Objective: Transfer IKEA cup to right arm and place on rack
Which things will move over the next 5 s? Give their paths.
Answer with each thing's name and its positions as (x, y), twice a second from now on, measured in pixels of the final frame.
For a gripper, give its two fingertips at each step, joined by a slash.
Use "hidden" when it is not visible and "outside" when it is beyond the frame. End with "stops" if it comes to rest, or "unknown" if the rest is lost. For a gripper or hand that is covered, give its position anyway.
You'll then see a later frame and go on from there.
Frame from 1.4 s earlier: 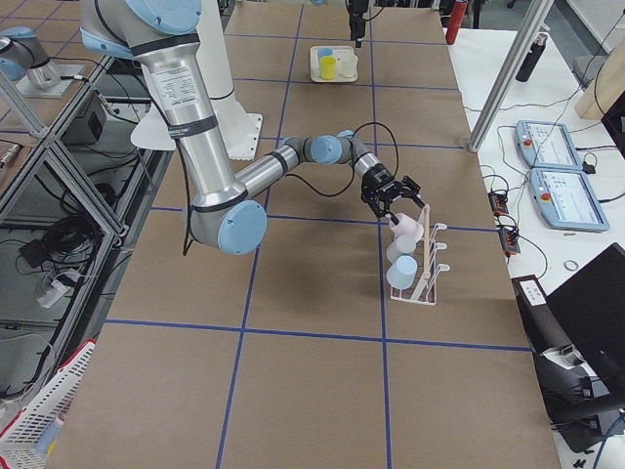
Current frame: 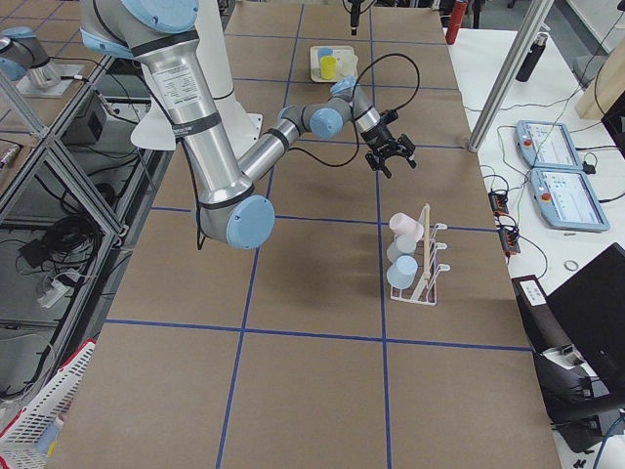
cream cup: (349, 65) hidden hidden hidden hidden hidden hidden hidden hidden (363, 44) (364, 43)
robot's left gripper: (357, 27)/(354, 35) (354, 27)/(350, 37) (355, 39)/(353, 49) (356, 45)/(355, 55) (350, 48)/(349, 56) (348, 52)/(347, 59) (347, 58)/(347, 58) (346, 51)/(346, 51) (352, 41)/(352, 41) (360, 37)/(360, 37) (361, 33)/(362, 33)
robot's right gripper: (391, 177)/(413, 168) (383, 147)/(400, 151) (371, 123)/(384, 136) (367, 121)/(380, 134) (367, 121)/(379, 134) (367, 121)/(379, 135) (366, 123)/(378, 137) (368, 118)/(381, 131) (371, 103)/(386, 116) (367, 81)/(382, 93) (358, 68)/(375, 78)

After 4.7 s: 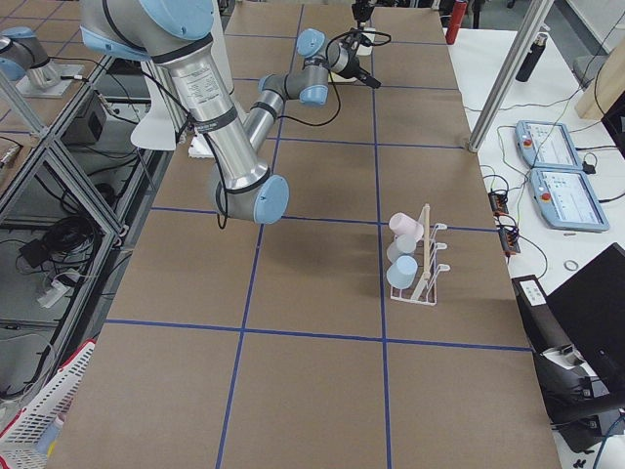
cream cup: (363, 44) (364, 42) (364, 41) (363, 41) (360, 43) (358, 45) (357, 48) (357, 53) (358, 59) (369, 74) (386, 95)
robot's left gripper: (360, 34)/(360, 34) (362, 33)/(362, 33) (361, 31)/(361, 31) (356, 36)/(356, 36) (353, 38)/(353, 38) (351, 39)/(351, 39) (351, 40)/(351, 39) (350, 38)/(352, 38) (347, 33)/(359, 31) (353, 37)/(362, 36) (366, 37)/(373, 38)
robot's right gripper: (363, 74)/(378, 85) (356, 62)/(374, 72) (344, 56)/(364, 61) (344, 53)/(364, 58) (344, 52)/(364, 57) (345, 52)/(365, 56) (347, 54)/(362, 57) (351, 55)/(365, 58) (351, 61)/(365, 64) (354, 86)/(367, 87) (370, 109)/(383, 107)

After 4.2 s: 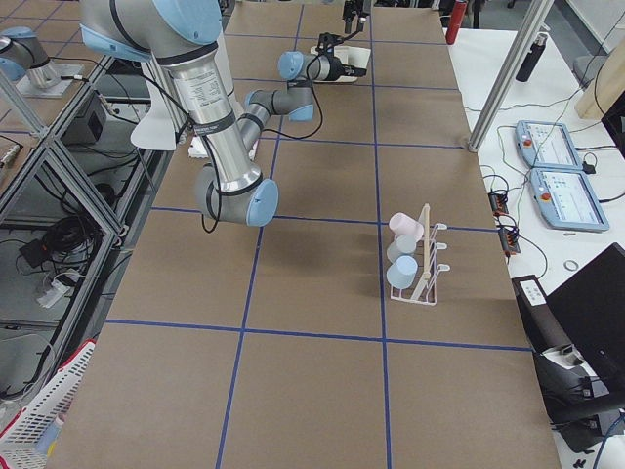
cream cup: (358, 61) (375, 81) (391, 102) (411, 130) (433, 166) (456, 201) (469, 232) (467, 244) (463, 253) (458, 258) (451, 264)
robot's left gripper: (348, 34)/(359, 32) (357, 37)/(366, 36) (369, 36)/(375, 40) stops
robot's right gripper: (351, 70)/(365, 72) (358, 94)/(371, 94) (378, 115)/(392, 111) (405, 139)/(422, 128) (426, 173)/(445, 159) (454, 212)/(472, 195) (472, 243)/(488, 226) (474, 256)/(487, 239) (469, 258)/(480, 242) (464, 262)/(476, 246) (460, 264)/(472, 248)

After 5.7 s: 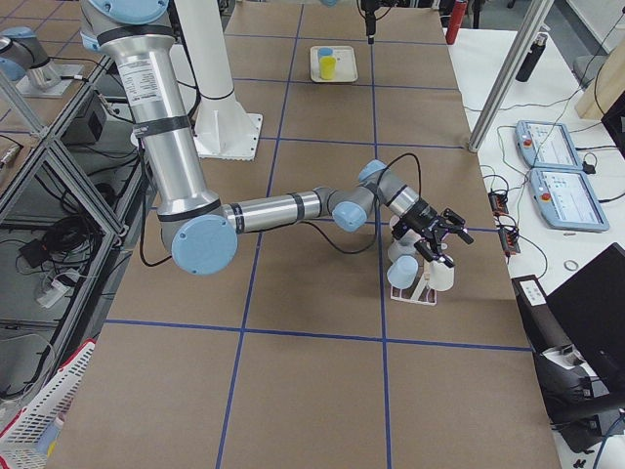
light blue cup: (325, 58) (325, 58) (325, 58) (325, 58) (325, 58) (325, 58) (325, 58) (323, 57) (324, 50) (341, 41) (357, 34)
robot's left gripper: (369, 36)/(371, 44) (369, 36)/(371, 44) (367, 34)/(367, 42) (354, 25)/(352, 35) (338, 28)/(335, 38) (329, 39)/(325, 49) (328, 43)/(325, 52) (324, 50)/(324, 50) (325, 42)/(325, 42) (334, 26)/(334, 26) (356, 24)/(356, 24)
robot's right gripper: (454, 265)/(471, 243) (454, 254)/(473, 229) (438, 228)/(465, 210) (422, 184)/(448, 182) (400, 153)/(421, 163) (380, 143)/(399, 156) (376, 143)/(395, 157) (375, 145)/(394, 158) (372, 145)/(391, 158) (370, 144)/(389, 156) (374, 136)/(394, 145)

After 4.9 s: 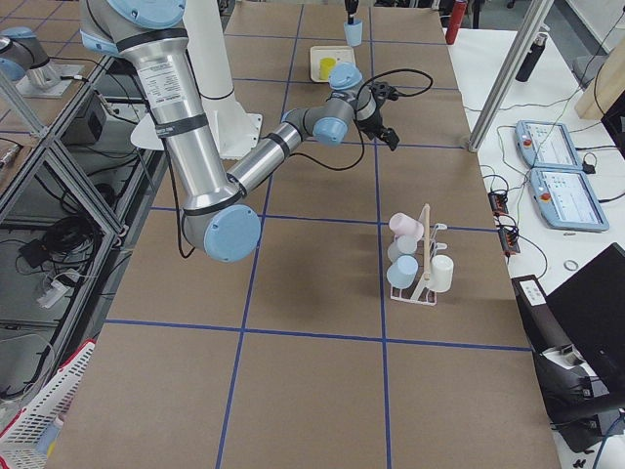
light blue cup: (353, 33) (365, 37) (377, 41) (388, 45) (387, 46) (383, 49) (378, 52) (376, 53) stops
robot's left gripper: (349, 24)/(350, 24) (372, 26)/(372, 26) (378, 33)/(379, 33) (381, 36)/(382, 36) (379, 36)/(380, 36) (374, 40)/(375, 40) (370, 43)/(370, 43) (368, 44)/(369, 44) stops
robot's right gripper: (373, 139)/(393, 149) (377, 128)/(399, 134) (376, 113)/(398, 118) (369, 93)/(392, 97) (363, 74)/(384, 79) (363, 63)/(383, 70) (362, 62)/(382, 69) (362, 63)/(381, 69) (363, 63)/(382, 69) stops

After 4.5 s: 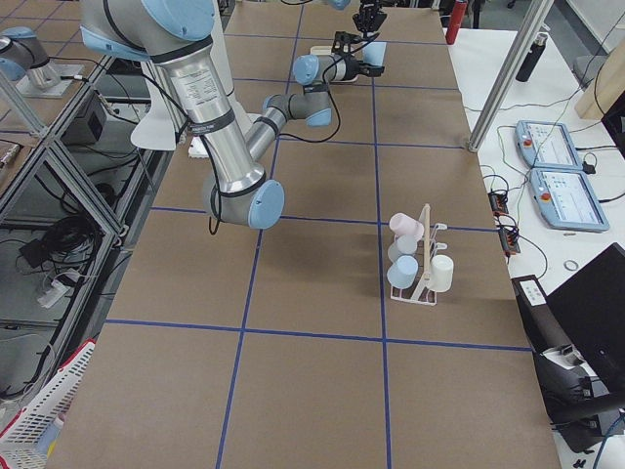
light blue cup: (374, 56) (374, 57) (373, 59) (380, 71) (387, 83) (399, 105) (415, 133) (430, 161) (441, 176) (451, 191) (455, 205)
robot's right gripper: (363, 64)/(382, 69) (366, 65)/(381, 68) (367, 68)/(380, 71) (369, 79)/(383, 82) (377, 96)/(389, 98) (387, 111)/(402, 113) (407, 142)/(425, 139) (425, 172)/(445, 161) (446, 186)/(464, 170) (458, 198)/(474, 182) (458, 209)/(473, 194)

